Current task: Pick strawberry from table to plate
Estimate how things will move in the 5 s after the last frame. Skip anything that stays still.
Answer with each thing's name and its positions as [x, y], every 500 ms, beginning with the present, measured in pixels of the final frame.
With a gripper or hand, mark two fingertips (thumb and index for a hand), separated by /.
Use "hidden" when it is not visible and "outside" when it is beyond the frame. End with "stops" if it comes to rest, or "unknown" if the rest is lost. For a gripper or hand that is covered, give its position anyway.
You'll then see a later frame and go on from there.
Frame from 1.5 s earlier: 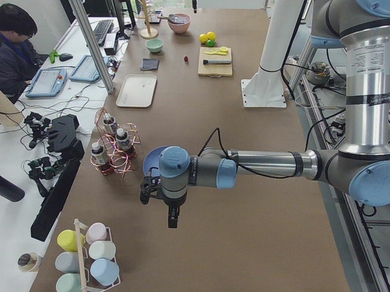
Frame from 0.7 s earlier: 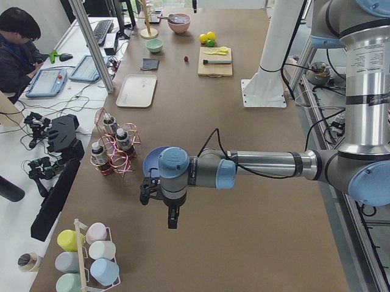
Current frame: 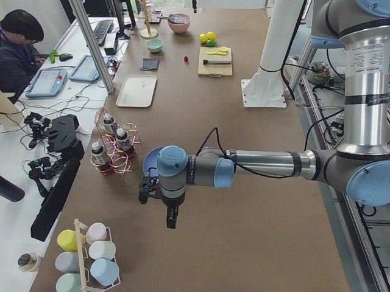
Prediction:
blue plate: [165, 165] [165, 165] [165, 165] [165, 165] [165, 165] [165, 165] [165, 165] [166, 165] [167, 164] [169, 151] [170, 127]
left gripper: [171, 228]/[172, 223] [160, 215]/[161, 210] [149, 202]/[150, 196] [140, 190]/[143, 184] [140, 184]/[143, 178] [144, 191]/[147, 185] [149, 198]/[151, 193] [152, 195]/[154, 190] [156, 192]/[158, 187] [160, 178]/[161, 173] [164, 151]/[165, 148]
right gripper: [195, 13]/[195, 11] [192, 14]/[192, 12] [189, 15]/[189, 13] [185, 17]/[185, 15] [182, 21]/[182, 19] [182, 23]/[182, 21] [181, 25]/[181, 22] stops

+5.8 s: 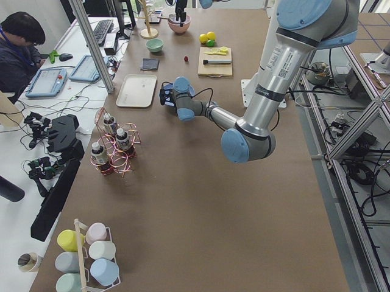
blue plate: [177, 96] [184, 90] stops
left gripper: [175, 113]/[176, 109] [183, 107]/[184, 103] [178, 108]/[179, 105] [171, 111]/[172, 107] [155, 133]/[157, 128] [139, 155]/[142, 150] [136, 161]/[139, 156] [136, 164]/[140, 159] [137, 172]/[140, 166] [138, 186]/[142, 181] [144, 197]/[147, 192]
right gripper: [182, 26]/[182, 24] [182, 27]/[182, 25] [182, 33]/[182, 30] [183, 39]/[183, 36] [184, 48]/[185, 45] [186, 57]/[186, 54] [186, 61]/[186, 58] [186, 63]/[186, 60] [183, 64]/[183, 62] [180, 68]/[181, 66] [182, 78]/[182, 75]

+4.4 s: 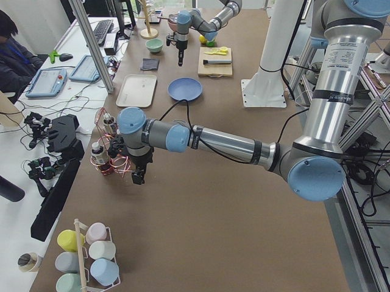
left gripper: [137, 184]/[141, 179] [142, 194]/[146, 189] [147, 205]/[151, 200] [150, 210]/[153, 205] [151, 211]/[154, 206] [151, 212]/[154, 207] [155, 214]/[157, 210] [157, 216]/[159, 211] [157, 216]/[160, 211] [157, 217]/[160, 212] [158, 219]/[161, 214]
right gripper: [180, 66]/[180, 64] [181, 75]/[182, 73] [183, 85]/[183, 82] [184, 90]/[184, 87] [184, 91]/[185, 88] [184, 91]/[185, 88] [175, 72]/[175, 69] [172, 50]/[172, 47] [179, 27]/[179, 24] [186, 11]/[186, 9] [193, 8]/[193, 6]

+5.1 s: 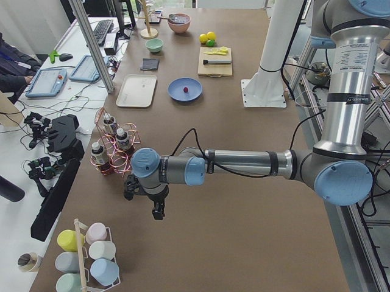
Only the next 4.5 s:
human hand: [30, 77]/[32, 80] [30, 77]/[32, 80] [30, 77]/[32, 80] [30, 77]/[32, 80] [31, 75]/[33, 77] [34, 71]/[37, 71] [38, 66]/[43, 64] [48, 60]/[52, 57] [53, 56]/[58, 53] [51, 56]/[55, 53]

